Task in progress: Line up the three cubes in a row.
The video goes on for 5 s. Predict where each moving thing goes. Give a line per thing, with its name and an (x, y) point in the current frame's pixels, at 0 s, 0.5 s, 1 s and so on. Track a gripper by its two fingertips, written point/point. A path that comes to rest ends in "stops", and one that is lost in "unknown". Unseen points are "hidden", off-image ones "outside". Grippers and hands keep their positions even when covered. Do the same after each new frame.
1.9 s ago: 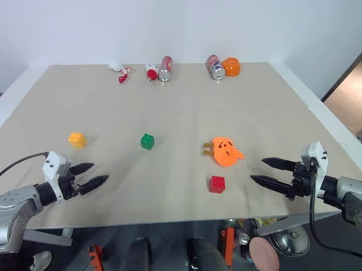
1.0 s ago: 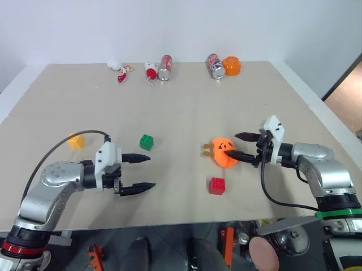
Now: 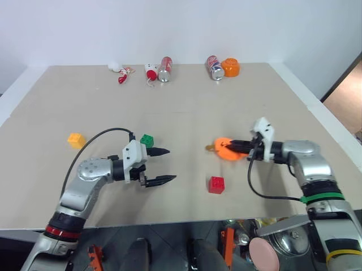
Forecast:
orange pumpkin ornament: (228, 149) (249, 141) (269, 134) (282, 130) stops
red cube: (216, 185) (214, 184) (211, 183) (210, 182) (210, 182) (210, 181) (209, 179) (205, 170) (201, 161) stops
green cube: (147, 142) (144, 143) (141, 143) (140, 143) stops
yellow cube: (77, 141) (73, 143) (69, 144) (68, 145) stops
left gripper: (170, 152)/(176, 176) (173, 153)/(179, 178) (176, 155)/(181, 180) (172, 157)/(175, 183) (169, 160)/(171, 187) (166, 164)/(166, 192) (163, 165)/(163, 193) (158, 162)/(159, 188) (153, 158)/(155, 183) (147, 160)/(150, 185) (146, 158)/(150, 183)
right gripper: (229, 142)/(225, 146) (245, 129)/(235, 137) (261, 116)/(246, 128) (258, 123)/(244, 141) (239, 141)/(231, 161) (220, 159)/(217, 181) (207, 170)/(208, 189) (205, 162)/(204, 178) (203, 154)/(201, 168) (199, 155)/(198, 168) (201, 154)/(203, 172)

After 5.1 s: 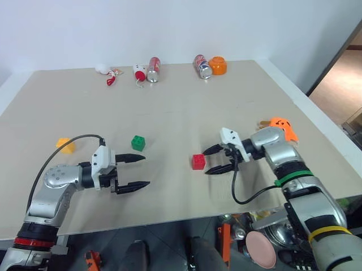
green cube: (138, 143) (133, 144) (138, 144) (137, 143) (136, 143) (141, 146) (160, 153) (166, 160) (162, 165) stops
left gripper: (146, 158)/(150, 182) (129, 128)/(143, 146) (123, 133)/(140, 145) (127, 138)/(146, 147) (128, 140)/(145, 146) (136, 144)/(148, 149) (159, 150)/(166, 159) (166, 157)/(171, 167) (162, 162)/(167, 172) stops
right gripper: (201, 154)/(205, 173) (221, 90)/(217, 114) (201, 108)/(198, 131) (195, 119)/(193, 143) (193, 124)/(191, 148) (200, 131)/(200, 155) (216, 145)/(218, 169) (219, 144)/(220, 168) (217, 141)/(218, 164) (216, 139)/(218, 163) (217, 138)/(217, 162)

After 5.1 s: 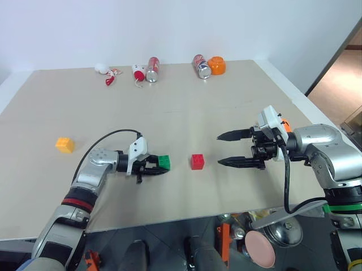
yellow cube: (65, 145) (63, 147) (64, 146) (61, 148) hidden hidden (60, 147) (59, 148) (67, 138) (86, 137) (113, 149)
left gripper: (163, 160)/(169, 170) (163, 160)/(169, 172) (155, 158)/(159, 181) (125, 156)/(132, 173) (88, 146)/(110, 147) (68, 147)/(93, 148) (50, 146)/(78, 148) (51, 144)/(74, 144) (62, 137)/(77, 137) (83, 137)/(95, 140) (113, 147)/(122, 155)
right gripper: (217, 138)/(217, 161) (217, 138)/(218, 161) (215, 136)/(216, 159) (206, 124)/(206, 146) (187, 99)/(179, 120) (179, 103)/(173, 125) (172, 109)/(168, 132) (173, 109)/(168, 132) (175, 107)/(170, 130) (183, 108)/(178, 132) (198, 113)/(193, 137)

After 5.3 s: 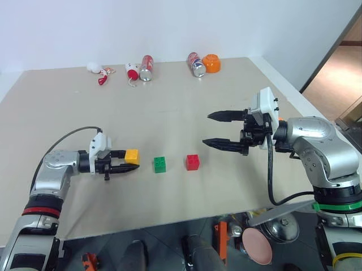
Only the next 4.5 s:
orange pumpkin ornament: (274, 129) hidden (274, 129) (274, 129) hidden hidden (264, 122) hidden hidden hidden
red cube: (192, 162) (192, 162) (192, 162) (192, 162) (191, 162) (189, 159) (187, 158) (188, 165) stops
green cube: (159, 164) (159, 164) (159, 164) (159, 164) (158, 164) (157, 162) (156, 161) (154, 168) stops
yellow cube: (132, 157) (127, 168) (127, 165) (128, 166) (126, 168) (125, 167) (124, 168) (120, 174) stops
left gripper: (134, 154)/(140, 165) (129, 166)/(135, 177) (128, 163)/(135, 173) (129, 163)/(136, 174) (128, 165)/(135, 177) (129, 161)/(134, 176) (128, 159)/(132, 178) (124, 165)/(127, 183) (122, 166)/(124, 185) (108, 173)/(109, 192)
right gripper: (207, 117)/(202, 141) (210, 126)/(207, 150) (210, 130)/(209, 154) (210, 130)/(209, 155) (211, 130)/(210, 154) (212, 129)/(211, 153) (212, 127)/(212, 152) (208, 125)/(208, 149) (205, 123)/(207, 147) (204, 122)/(206, 146)

